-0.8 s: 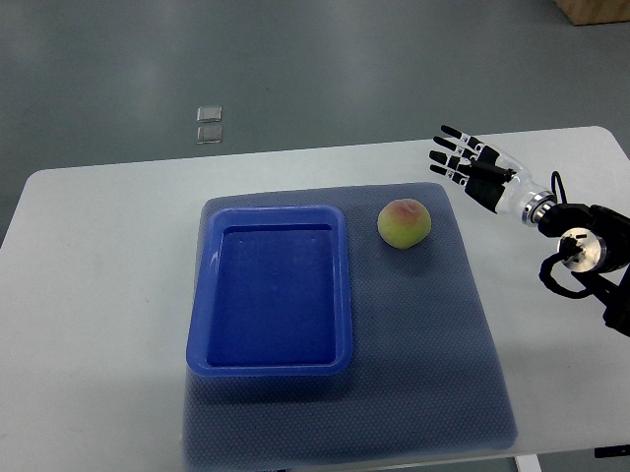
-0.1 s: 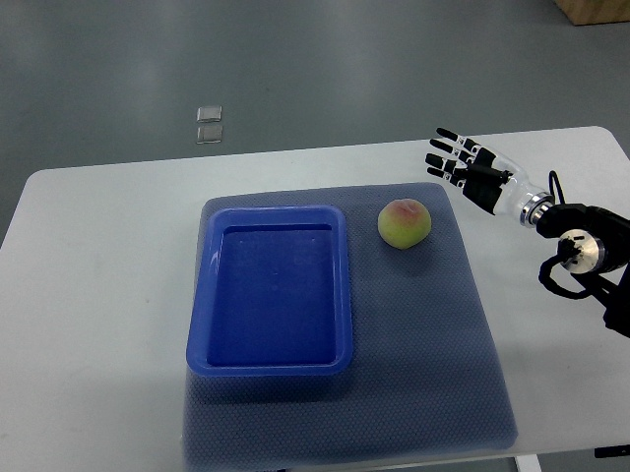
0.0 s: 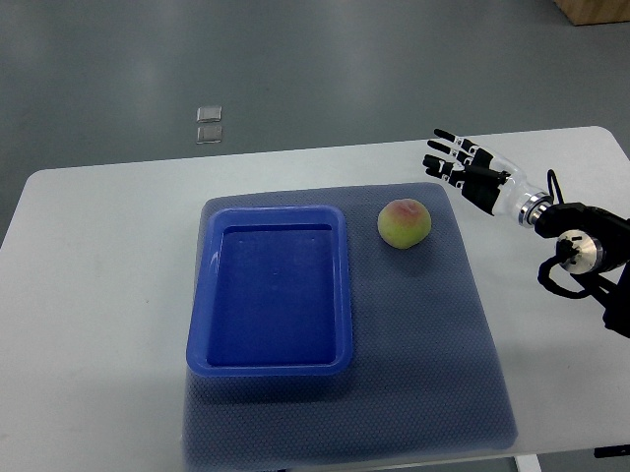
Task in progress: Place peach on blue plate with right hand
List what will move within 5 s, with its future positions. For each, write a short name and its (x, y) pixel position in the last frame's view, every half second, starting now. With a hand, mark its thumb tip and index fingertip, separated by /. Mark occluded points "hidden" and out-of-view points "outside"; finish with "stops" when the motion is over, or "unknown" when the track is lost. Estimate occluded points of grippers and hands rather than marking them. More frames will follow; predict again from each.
yellow-red peach: (405, 223) (405, 223) (405, 223) (405, 223) (405, 223) (405, 223) (402, 223) (398, 215) (342, 200) (274, 255) (272, 262)
black-and-white robot hand: (450, 180)/(426, 171) (444, 169)/(425, 161) (425, 171)/(425, 158) (411, 197)/(408, 159) (418, 233)/(395, 180) (417, 245)/(390, 192) (409, 244)/(385, 198) (400, 237)/(378, 196) (345, 224)/(320, 181) (283, 280)/(250, 236) (296, 251)/(277, 217)

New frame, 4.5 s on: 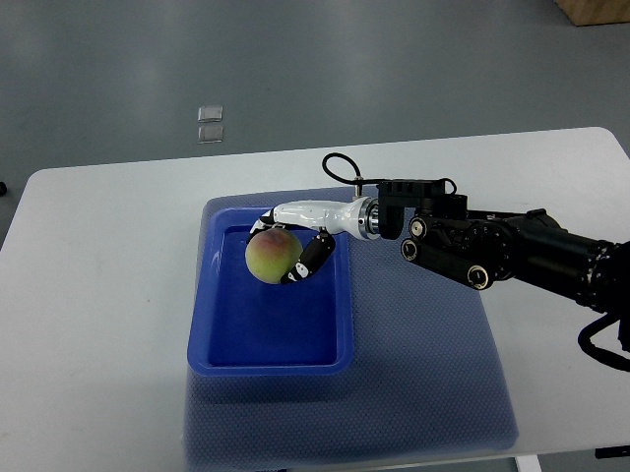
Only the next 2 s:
yellow-red peach: (274, 256) (272, 262) (269, 268) (268, 272) (268, 272)
black-and-white robot hand: (282, 280)/(249, 236) (296, 251)/(277, 216) (310, 221)/(305, 197) (333, 197)/(335, 183) (385, 197)/(367, 191)

